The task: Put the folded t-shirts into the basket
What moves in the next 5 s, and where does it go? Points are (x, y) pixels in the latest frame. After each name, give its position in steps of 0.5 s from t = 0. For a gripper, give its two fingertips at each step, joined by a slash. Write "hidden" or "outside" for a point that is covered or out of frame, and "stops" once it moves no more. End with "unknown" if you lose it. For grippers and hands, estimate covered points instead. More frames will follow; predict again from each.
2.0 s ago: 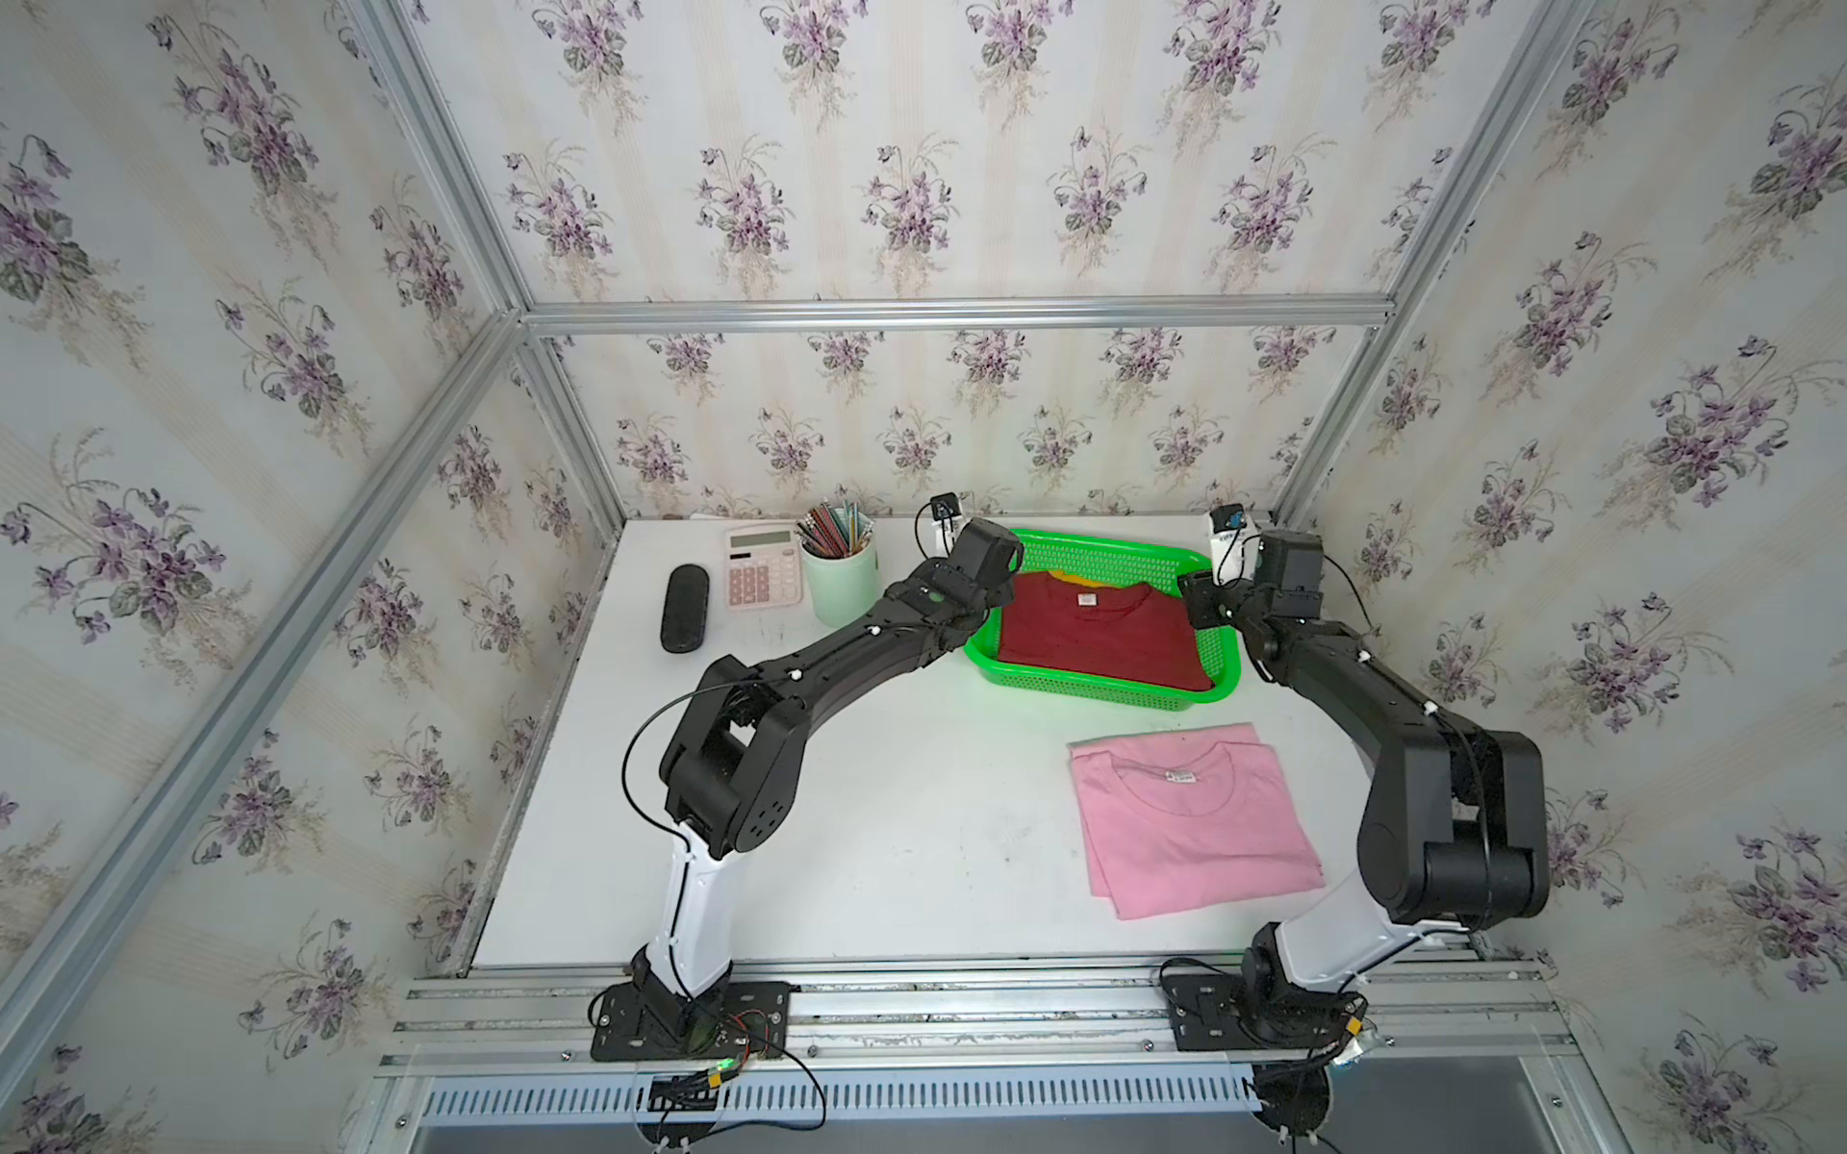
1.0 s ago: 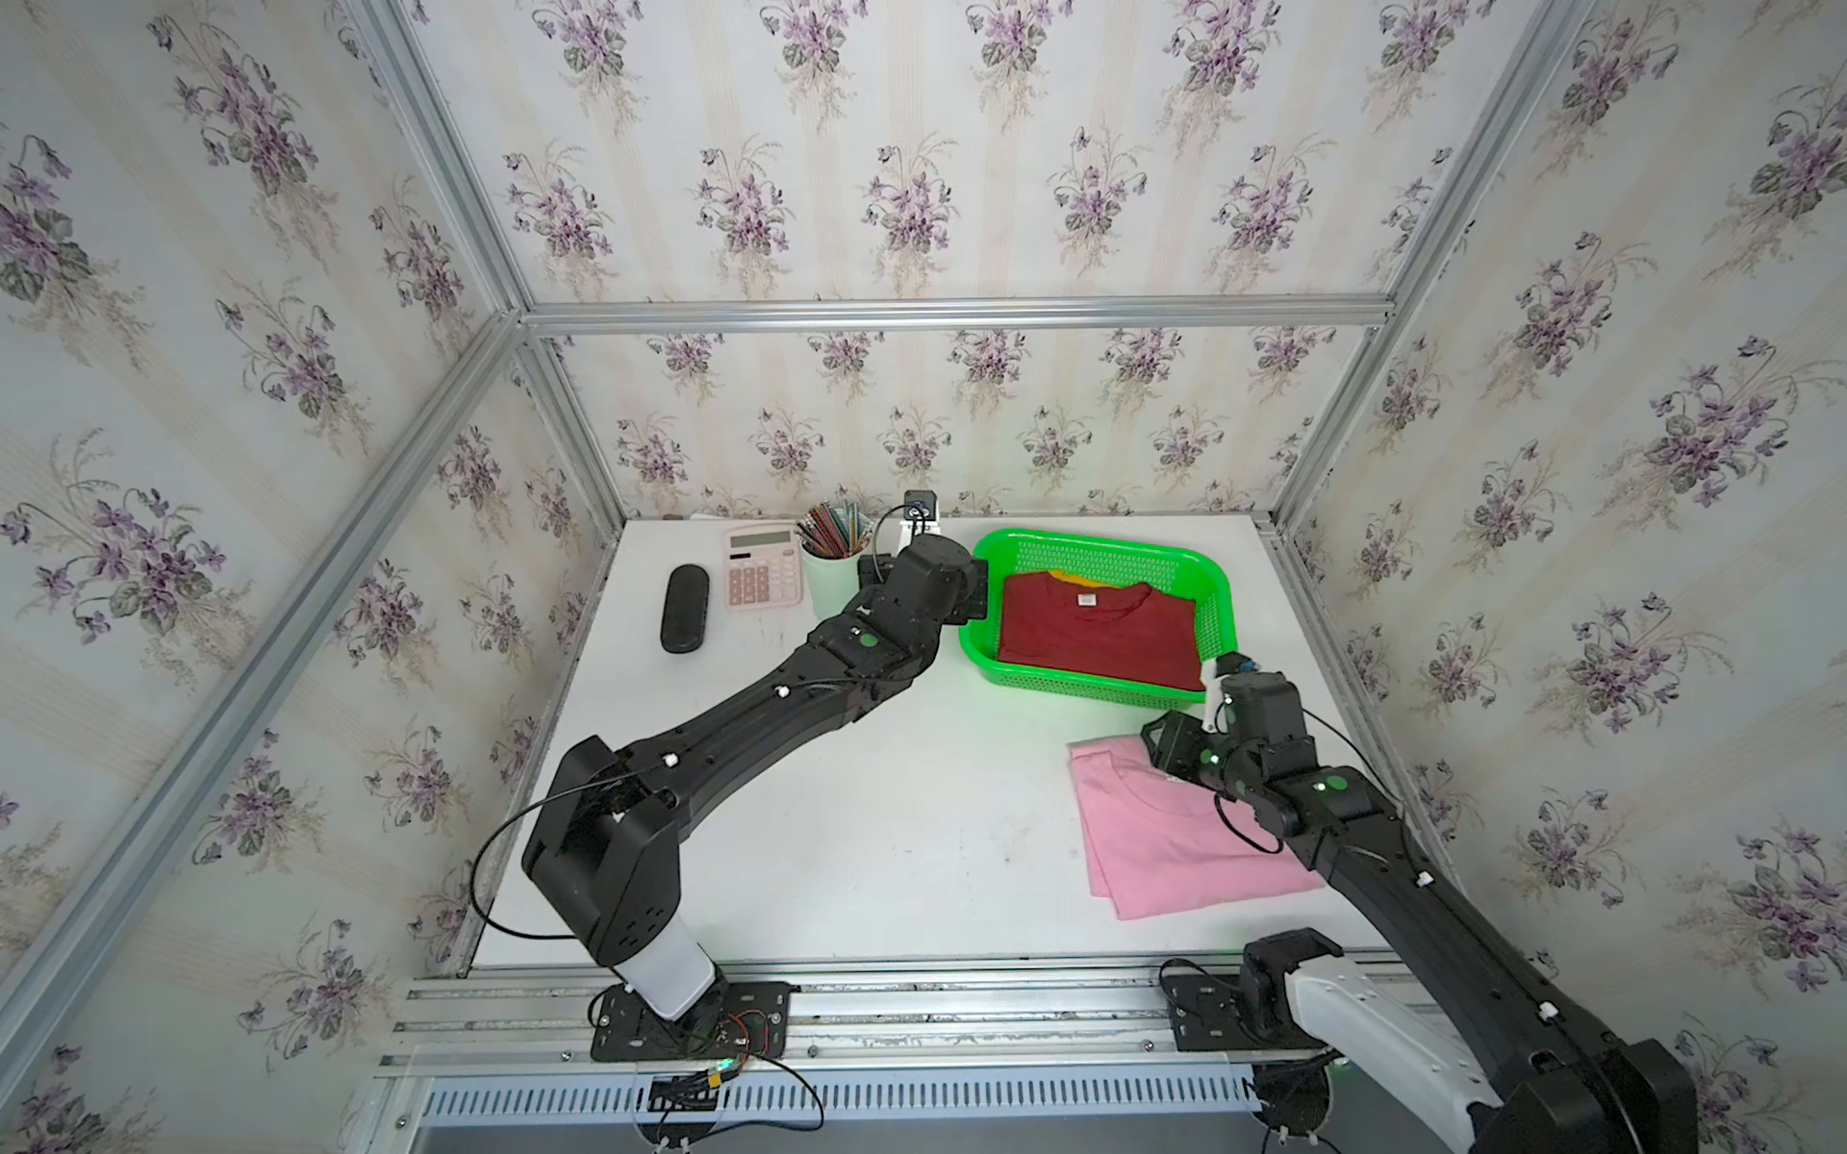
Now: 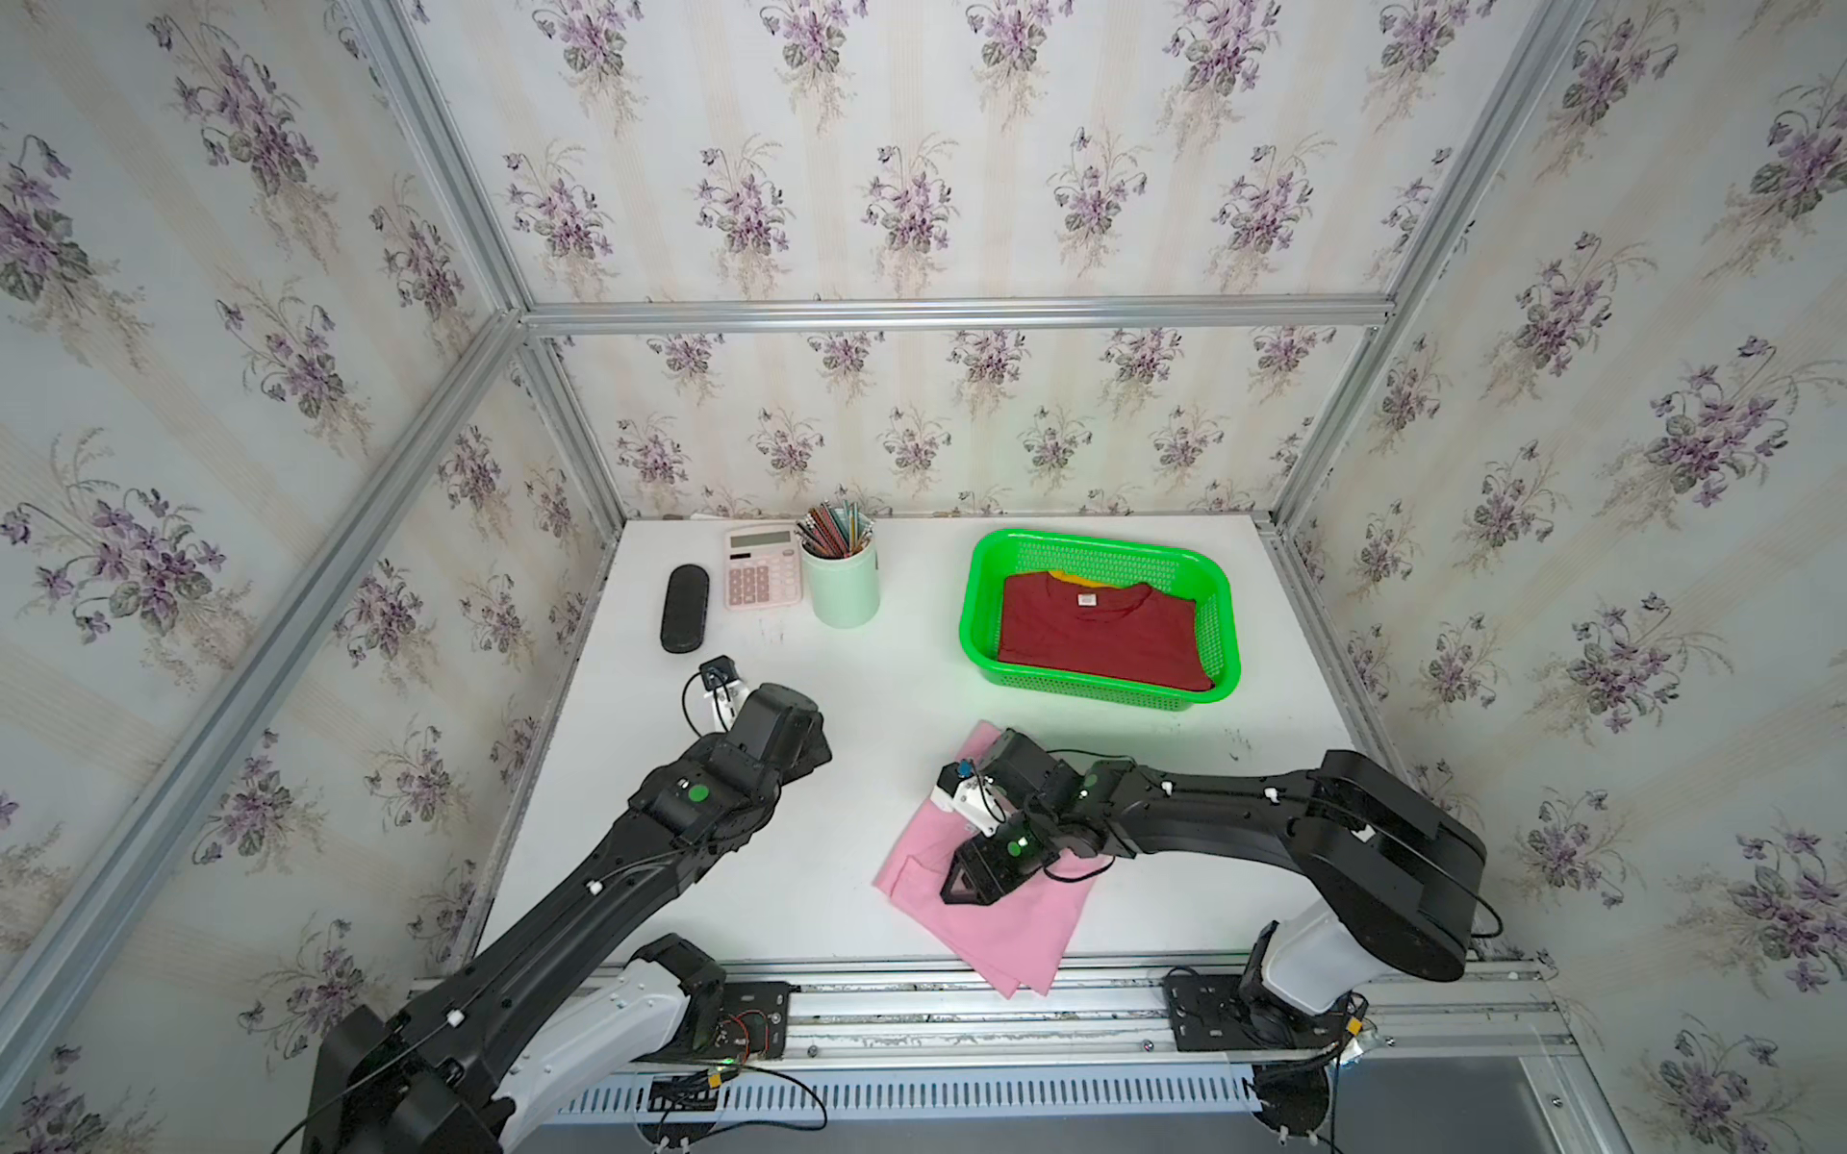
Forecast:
pink folded t-shirt: (998, 860) (1001, 865) (1001, 865) (1001, 865) (1006, 863) (995, 824) (981, 759) (1027, 724) (1063, 685) (1087, 658) (1097, 646)
robot's left gripper: (731, 750)/(804, 719) (835, 819)/(890, 820) (872, 886)/(915, 898) (878, 898)/(905, 907) (899, 893)/(901, 893) (914, 832)/(915, 833) (951, 784)/(952, 785) (974, 729)/(975, 730) (1026, 621)/(1027, 622) (1025, 585)/(1025, 586) (1019, 570)/(1020, 571)
robot's right gripper: (945, 895)/(966, 882) (936, 784)/(997, 744) (947, 733)/(1015, 727) (944, 737)/(1005, 747) (994, 753)/(1006, 753) (980, 704)/(985, 706) (1012, 652)/(1016, 654) (1071, 638)/(1075, 642) (1150, 636)/(1154, 641) (1181, 602)/(1183, 607) (1176, 592)/(1178, 596)

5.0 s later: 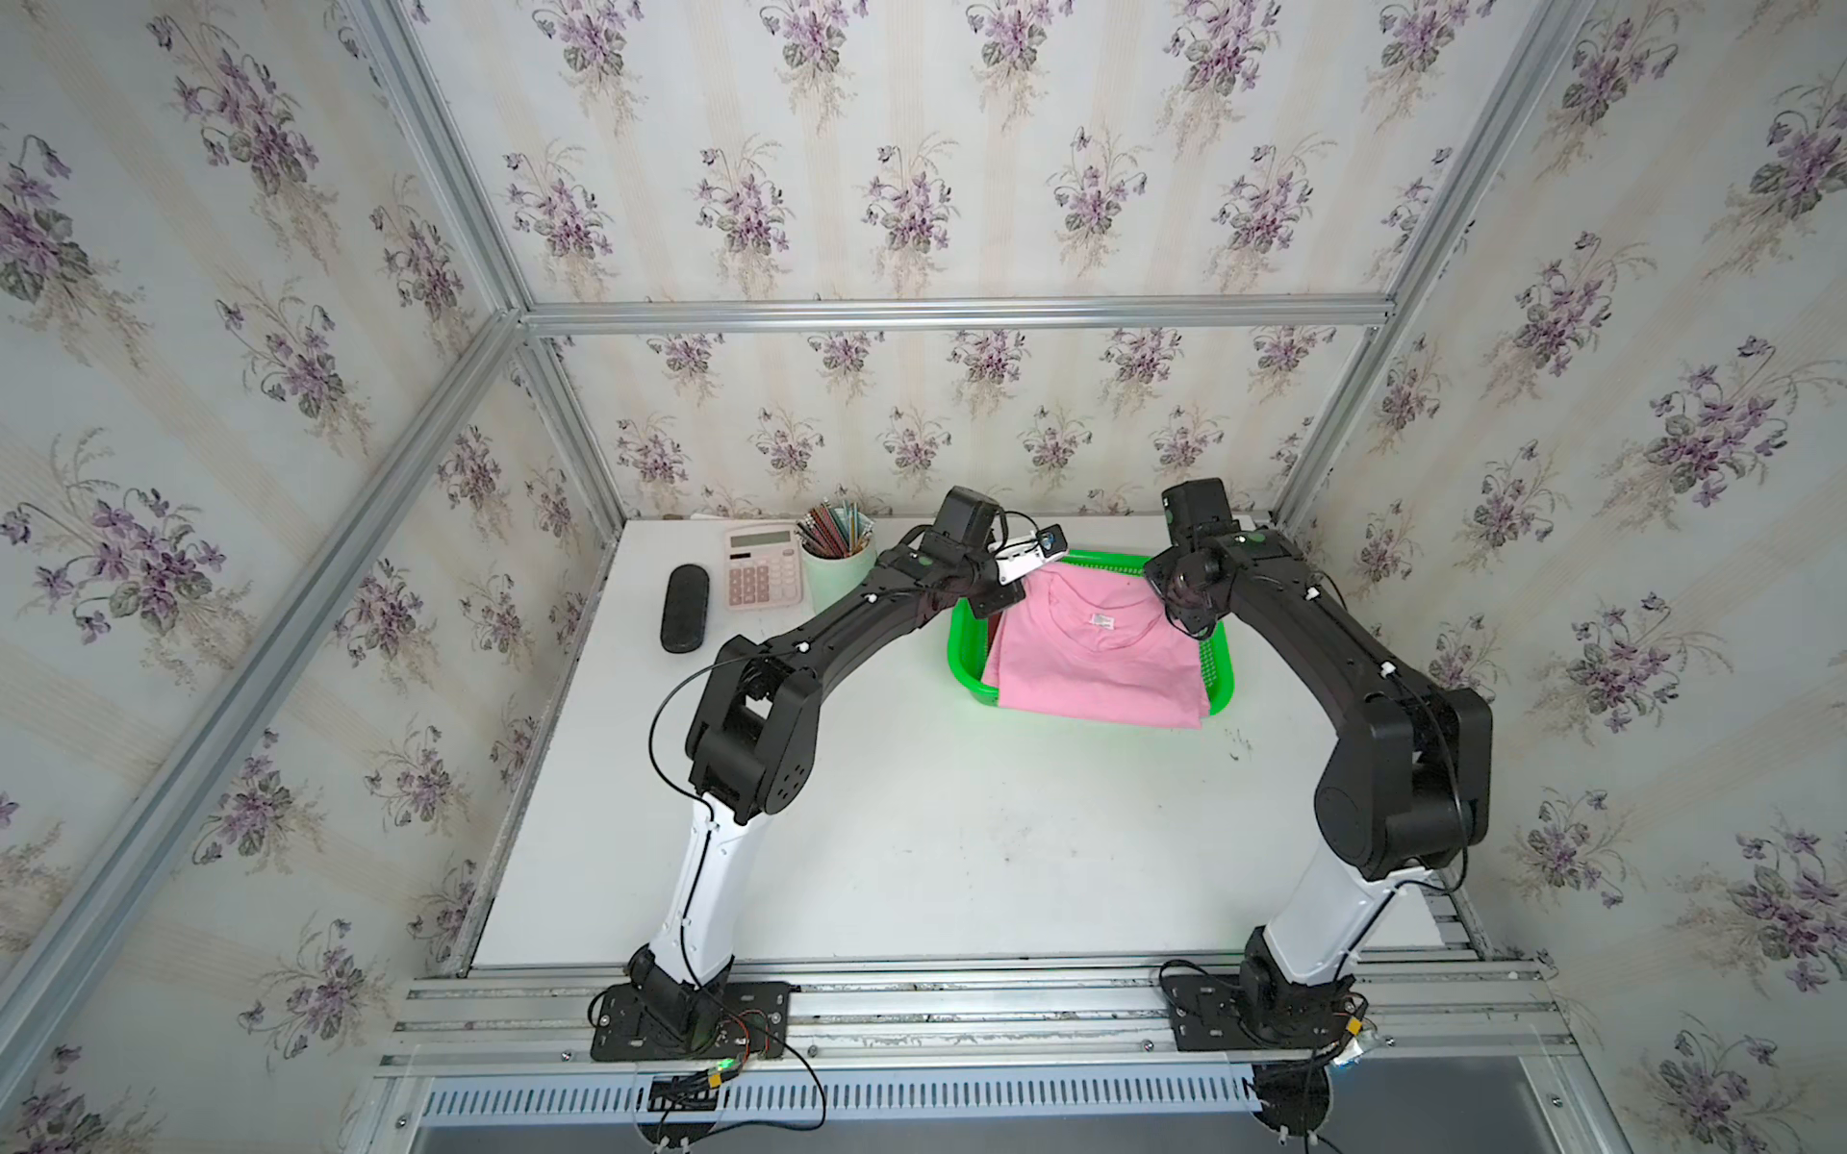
robot's left gripper: (1019, 570)/(1020, 571) (1007, 573)/(1008, 574) (987, 492)/(1025, 538) (1043, 620)/(1048, 633) (1039, 671)/(1039, 672) (1022, 676)/(1022, 677) (1011, 669)/(1011, 670) (985, 580)/(1012, 612) (771, 614)/(847, 627) (688, 688)/(763, 690) (704, 659)/(773, 664)
robot's right gripper: (1176, 592)/(1178, 596) (1163, 592)/(1166, 596) (1162, 539)/(1202, 583) (1112, 666)/(1130, 682) (1112, 671)/(1127, 681) (1127, 678)/(1141, 687) (1163, 702)/(1175, 711) (1218, 579)/(1279, 622) (1200, 706)/(1272, 724) (1178, 676)/(1250, 681) (1160, 657)/(1231, 655)

